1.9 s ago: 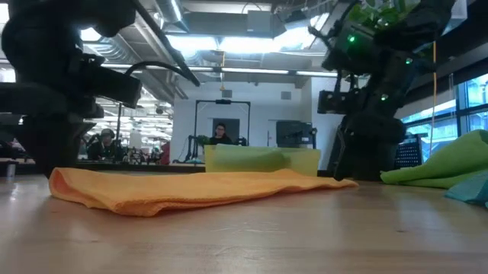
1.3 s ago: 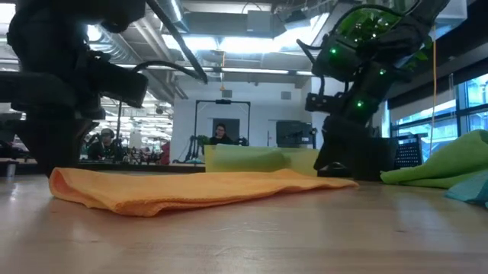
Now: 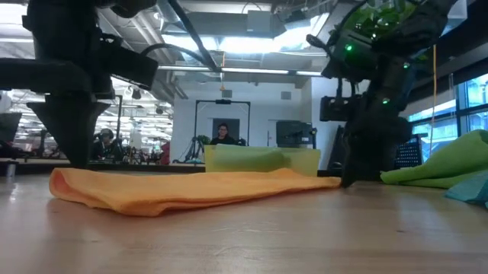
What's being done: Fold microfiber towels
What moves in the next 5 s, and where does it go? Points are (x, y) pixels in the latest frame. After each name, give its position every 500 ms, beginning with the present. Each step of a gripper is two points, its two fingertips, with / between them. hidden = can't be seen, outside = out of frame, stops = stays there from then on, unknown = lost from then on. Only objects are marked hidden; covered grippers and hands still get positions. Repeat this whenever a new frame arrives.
orange microfiber towel: (194, 190) (206, 188) (210, 190) stops
robot's left gripper: (82, 167)/(82, 167) (104, 186)/(104, 186) (107, 160)/(107, 160) (113, 128)/(112, 128) (113, 130)/(86, 133) (146, 107)/(117, 112) (185, 74)/(160, 78) (172, 120)/(138, 132) (153, 110)/(113, 121) (128, 155)/(89, 177) (136, 163)/(89, 197)
robot's right gripper: (344, 183)/(344, 183) (331, 177)/(331, 177) (335, 179)/(335, 179) (338, 157)/(338, 157) (323, 129)/(322, 129) (316, 123)/(315, 123) (316, 123)/(315, 123) (314, 121)/(313, 121) (306, 112)/(305, 112) stops

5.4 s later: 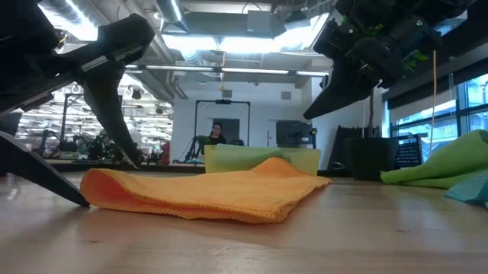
orange microfiber towel: (213, 192) (222, 192) (235, 190) (269, 158) (285, 157) (291, 159) (290, 164) (286, 164) (304, 142) (321, 120) (335, 110)
robot's left gripper: (138, 174)/(94, 209) (116, 197)/(112, 200) (136, 199)/(136, 199) (195, 119)/(195, 119) (232, 111)/(232, 111) (249, 127)/(249, 127) (245, 133)/(245, 133) (237, 138)/(237, 138) (232, 141)/(232, 141) (218, 129)/(218, 129) outside
robot's right gripper: (306, 112)/(306, 112) (306, 112)/(306, 112) (302, 105)/(302, 106) (313, 91)/(312, 91) (333, 68)/(317, 74) (323, 105)/(301, 119) (329, 131)/(314, 140) (341, 139)/(325, 143) (330, 139)/(321, 138) (368, 140)/(366, 140) outside

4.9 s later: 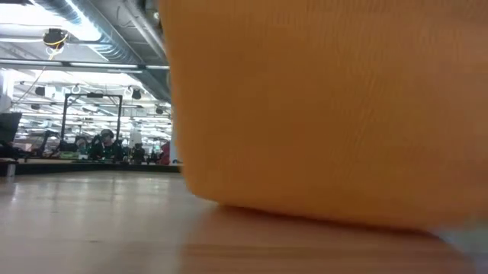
orange microfiber towel: (335, 103) (299, 155) (296, 172) (297, 179) (296, 186) stops
robot's left gripper: outside (232, 70)/(232, 70) (259, 109)/(259, 109) (258, 137)/(258, 137) (254, 134)/(255, 135) (232, 115)/(223, 115) (224, 128)/(211, 131) (229, 138)/(210, 147) (229, 178)/(214, 200) (222, 165)/(207, 189) (223, 185)/(206, 209)
robot's right gripper: outside (357, 127)/(356, 127) (353, 142)/(352, 142) (348, 162)/(348, 162) (353, 165)/(350, 165) (378, 79)/(356, 91) (374, 81)/(325, 99) (391, 176)/(323, 161) (365, 178)/(318, 160) (366, 181)/(321, 164) (365, 180)/(321, 165)

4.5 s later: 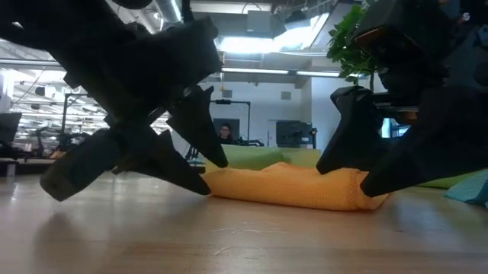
orange microfiber towel: (296, 186) (299, 186) (302, 184) (307, 180) (311, 175) (313, 173) (309, 174) (305, 174) (290, 170) (291, 165) (295, 170)
robot's left gripper: (222, 165)/(207, 189) (223, 185)/(206, 209) (219, 188)/(219, 189) (240, 163)/(240, 163) (247, 161)/(247, 161) (243, 164)/(243, 164) (241, 165)/(241, 165) (232, 169)/(232, 169) (193, 163)/(193, 163) (197, 104)/(197, 103) (224, 141)/(224, 141)
robot's right gripper: (366, 181)/(321, 164) (365, 180)/(321, 165) (317, 98)/(293, 99) (327, 113)/(306, 114) (309, 128)/(302, 125) (347, 161)/(332, 152) (356, 205)/(342, 184) (359, 166)/(349, 157) (401, 193)/(399, 193) (383, 86)/(382, 86) (354, 163)/(354, 162)

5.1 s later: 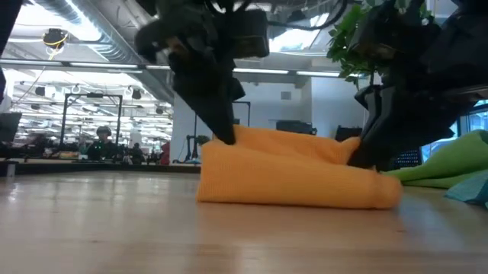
orange microfiber towel: (295, 172) (294, 172) (305, 174) stops
robot's left gripper: (229, 142)/(229, 142) (241, 145)/(240, 145) (224, 139)/(223, 142) (238, 122)/(237, 125) (241, 66)/(241, 61) (221, 4)/outside (245, 39)/(245, 34) (244, 62)/(244, 58) (244, 64)/(244, 59) (236, 3)/outside outside
robot's right gripper: (353, 162)/(352, 162) (349, 167)/(349, 167) (344, 168)/(344, 167) (336, 149)/(337, 142) (307, 123)/(306, 121) (286, 116)/(286, 117) (283, 163)/(283, 163) (274, 128)/(274, 128) (268, 112)/(268, 117) outside/(289, 0) (305, 19)/(290, 40)

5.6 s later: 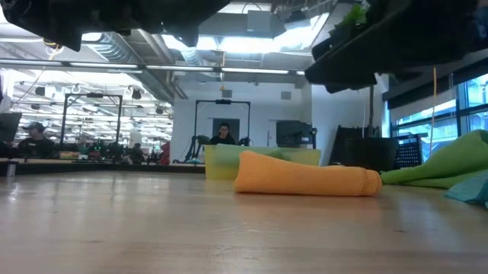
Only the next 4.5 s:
robot's left gripper: outside (233, 10)/(228, 1) (241, 87)/(241, 84) (248, 94)/(249, 92) (256, 103)/(256, 101) (257, 92)/(258, 89) (256, 92)/(258, 90) (283, 128)/(285, 127) (286, 149)/(288, 149) (270, 169)/(272, 171)
robot's right gripper: (338, 47)/(312, 62) (293, 123)/(274, 121) (279, 132)/(268, 117) (293, 147)/(285, 137) (290, 148)/(284, 139) (284, 149)/(278, 138) (283, 158)/(276, 148) (276, 151)/(278, 139) (313, 174)/(306, 152) (315, 181)/(308, 155)

